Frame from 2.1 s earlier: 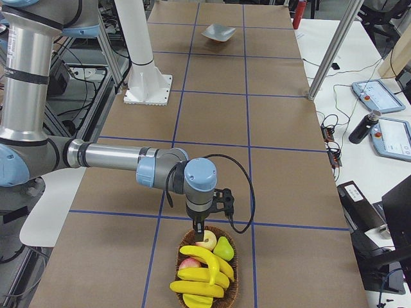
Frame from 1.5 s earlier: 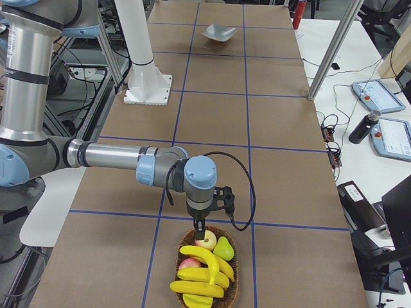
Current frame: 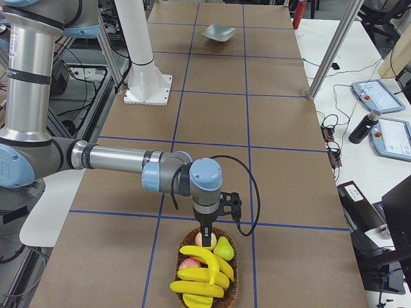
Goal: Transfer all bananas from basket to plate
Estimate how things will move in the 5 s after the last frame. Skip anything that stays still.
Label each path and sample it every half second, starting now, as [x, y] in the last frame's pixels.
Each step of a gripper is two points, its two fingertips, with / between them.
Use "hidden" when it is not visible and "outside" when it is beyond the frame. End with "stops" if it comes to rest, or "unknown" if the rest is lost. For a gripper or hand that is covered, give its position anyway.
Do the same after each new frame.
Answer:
yellow banana: [205, 259] [205, 259] [205, 259] [205, 259] [211, 254] [216, 248] [228, 234] [258, 196] [264, 151] [264, 111] [255, 89]
robot's left gripper: outside/[223, 4] outside/[223, 4] outside/[223, 4] outside/[223, 4] outside/[223, 4] outside/[223, 4] outside/[226, 3] outside/[233, 1] [250, 2]/[244, 6] [247, 24]/[241, 24] [239, 42]/[233, 39]
robot's right gripper: [206, 218]/[207, 243] [214, 230]/[211, 253] [214, 237]/[211, 258] [210, 245]/[208, 264] [207, 253]/[206, 264] [211, 252]/[211, 260] [228, 233]/[228, 241] [261, 190]/[262, 197] [269, 144]/[269, 150] [266, 105]/[264, 111] [257, 75]/[253, 81]

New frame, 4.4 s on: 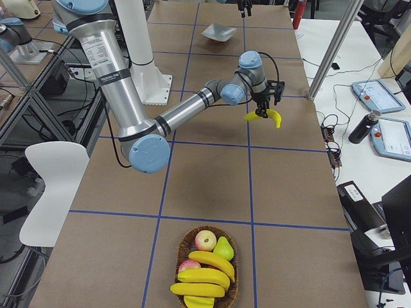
yellow banana: [265, 116] [257, 94] [249, 72] [244, 59] [241, 55] [239, 52] [239, 52] [238, 46] [233, 31] [230, 26] [227, 31]
robot's left gripper: [248, 19]/[243, 20] [240, 39]/[234, 38] [234, 46]/[227, 43] [228, 48]/[221, 44] [223, 50]/[217, 46] [220, 52]/[217, 50] [220, 51]/[217, 50] [221, 46]/[219, 45] [220, 31]/[219, 31] [217, 28]/[216, 27] [215, 28]/[214, 28]
robot's right gripper: [268, 112]/[266, 118] [259, 81]/[256, 86] [247, 61]/[243, 66] [239, 47]/[235, 52] [237, 44]/[233, 50] [236, 44]/[233, 50] [239, 38]/[232, 52] [247, 51]/[241, 66] [257, 84]/[251, 100] [257, 117]/[255, 134] [255, 138]/[255, 157]

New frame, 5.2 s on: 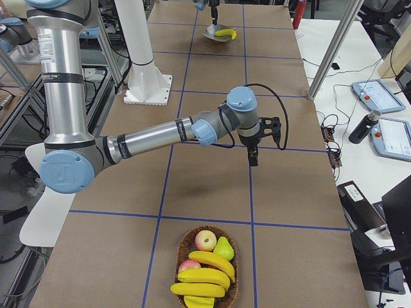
yellow banana: [225, 33] [222, 33] [219, 33] stops
yellow banana: [204, 276] [204, 276] [204, 276] [204, 276] [205, 276] [205, 276] [210, 270] [229, 246] [249, 221] [255, 176] [257, 125]
robot's left gripper: [215, 28]/[213, 27] [218, 24]/[215, 22] [226, 22]/[223, 19] [227, 22]/[224, 19] [227, 22]/[224, 19] [227, 22]/[224, 19] [227, 22]/[224, 19] [227, 22]/[224, 19] [233, 21]/[229, 19] [240, 21]/[238, 16] [241, 30]/[242, 24]
robot's right gripper: [255, 145]/[256, 165] [249, 173]/[251, 194] [226, 223]/[228, 249] [209, 257]/[210, 284] [206, 263]/[206, 288] [205, 263]/[206, 285] [207, 269]/[207, 280] [220, 265]/[222, 275] [248, 220]/[250, 230] [258, 165]/[257, 175] [258, 109]/[255, 117]

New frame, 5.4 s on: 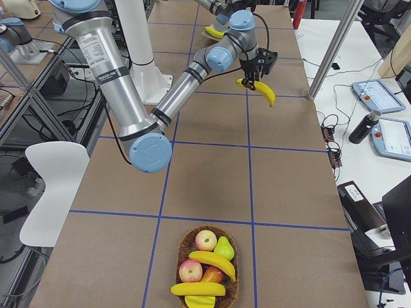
yellow banana: [258, 89] [250, 73] [245, 62] [241, 56] [238, 53] [234, 50] [232, 48] [230, 48] [232, 47] [233, 44] [229, 30]
robot's left gripper: [240, 39]/[242, 33] [228, 47]/[230, 42] [215, 50]/[215, 44] [213, 50]/[213, 43] [211, 50]/[210, 43] [209, 51]/[208, 44] [209, 51]/[208, 46] [209, 51]/[208, 47] [209, 51]/[208, 48] [212, 45]/[211, 43] [214, 34]/[213, 33]
robot's right gripper: [256, 82]/[252, 89] [248, 67]/[245, 74] [241, 56]/[238, 63] [234, 46]/[231, 53] [230, 43]/[227, 50] [227, 42]/[224, 49] [224, 42]/[222, 49] [224, 42]/[221, 49] [227, 39]/[223, 51] [242, 50]/[237, 66] [249, 86]/[245, 101]

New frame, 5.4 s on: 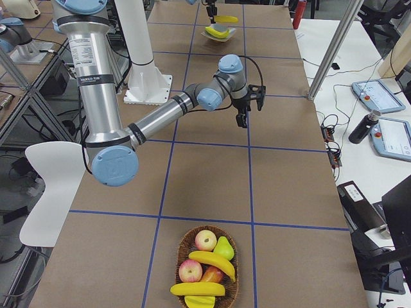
yellow banana: [225, 19] [228, 15] [225, 21] [222, 28] [219, 31] stops
yellow banana: [215, 262] [215, 262] [215, 262] [215, 262] [215, 262] [215, 262] [215, 262] [215, 262] [215, 262] [215, 262] [223, 259]
robot's left gripper: [214, 26]/[212, 26] [217, 21]/[215, 22] [216, 23]/[214, 24] [216, 23]/[211, 26] [218, 23]/[212, 24] [223, 23]/[216, 24] stops
robot's right gripper: [248, 112]/[245, 127] [243, 144]/[242, 161] [236, 173]/[238, 193] [232, 185]/[234, 206] [228, 204]/[230, 227] [216, 238]/[217, 263] [227, 247]/[224, 271] [233, 254]/[227, 275] [230, 262]/[223, 281] [232, 258]/[225, 277] [231, 261]/[227, 271]

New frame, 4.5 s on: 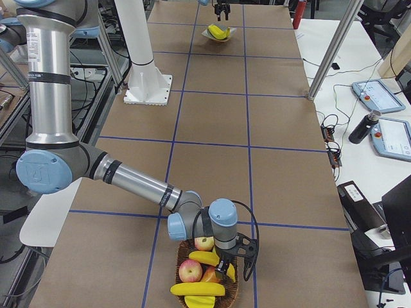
yellow banana: [215, 262] [224, 259] [233, 256] [242, 253] [250, 207] [258, 160] [261, 119] [248, 95] [234, 71] [223, 52] [219, 50]
robot's left gripper: [226, 23]/[218, 24] [226, 23]/[219, 24] [228, 25]/[221, 26] [231, 25]/[225, 26] [241, 25]/[236, 25] [246, 37]/[241, 34] [237, 48]/[232, 43] [224, 54]/[218, 47] [219, 57]/[213, 49] [217, 58]/[210, 51] [214, 58]/[211, 55]
robot's right gripper: [232, 258]/[224, 277] [231, 261]/[227, 270] [239, 259]/[236, 269] [256, 249]/[255, 258] [272, 202]/[271, 211] [278, 156]/[275, 164] [274, 112]/[270, 119] [254, 76]/[252, 84] [238, 54]/[236, 61] [233, 50]/[231, 57] [233, 46]/[231, 55]

